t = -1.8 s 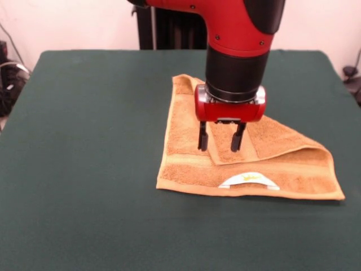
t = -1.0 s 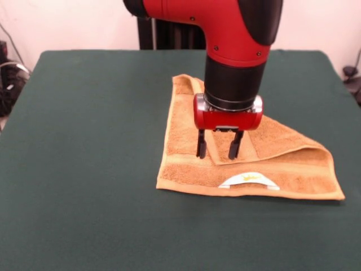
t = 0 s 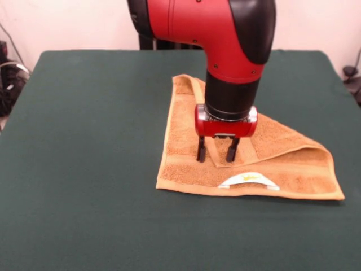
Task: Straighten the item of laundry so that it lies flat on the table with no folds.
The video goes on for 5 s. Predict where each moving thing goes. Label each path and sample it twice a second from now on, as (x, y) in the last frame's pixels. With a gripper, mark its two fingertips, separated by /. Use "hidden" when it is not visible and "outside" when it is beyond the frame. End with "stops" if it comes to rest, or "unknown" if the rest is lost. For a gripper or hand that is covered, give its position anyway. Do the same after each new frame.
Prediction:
gripper: (228, 161)/(207, 160) (228, 161)/(207, 160) (228, 160)/(207, 159) (228, 161)/(207, 159) (228, 161)/(207, 159) (228, 160)/(207, 159) (229, 160)/(208, 159) (229, 160)/(208, 158) (229, 161)/(208, 159) (223, 160)/(223, 160) (223, 160)/(223, 160)

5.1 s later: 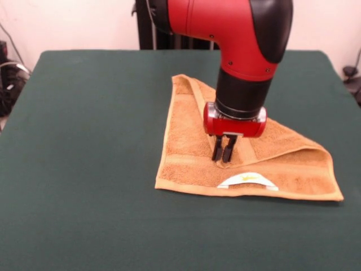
orange towel: (236, 148) (236, 148) (236, 148) (237, 147) (238, 145) (238, 144) (239, 143) (240, 142) (241, 141) (242, 140) (244, 139)
gripper: (223, 160)/(223, 160) (223, 160)/(223, 160) (223, 160)/(223, 160) (225, 153)/(225, 153) (228, 140)/(228, 140) (228, 137)/(228, 137) (231, 135)/(231, 135) (244, 129)/(244, 129) (249, 128)/(249, 128) (257, 122)/(257, 122) (265, 111)/(265, 111)

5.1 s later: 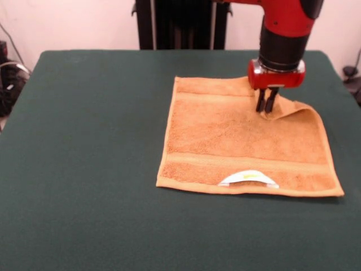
gripper: (265, 110)/(265, 110) (272, 109)/(272, 109) (278, 100)/(278, 100) (285, 95)/(285, 95) (285, 96)/(285, 96) (288, 93)/(288, 93) (295, 88)/(295, 88) (295, 88)/(295, 88) (295, 83)/(295, 83) (294, 76)/(294, 76) (293, 73)/(293, 73)

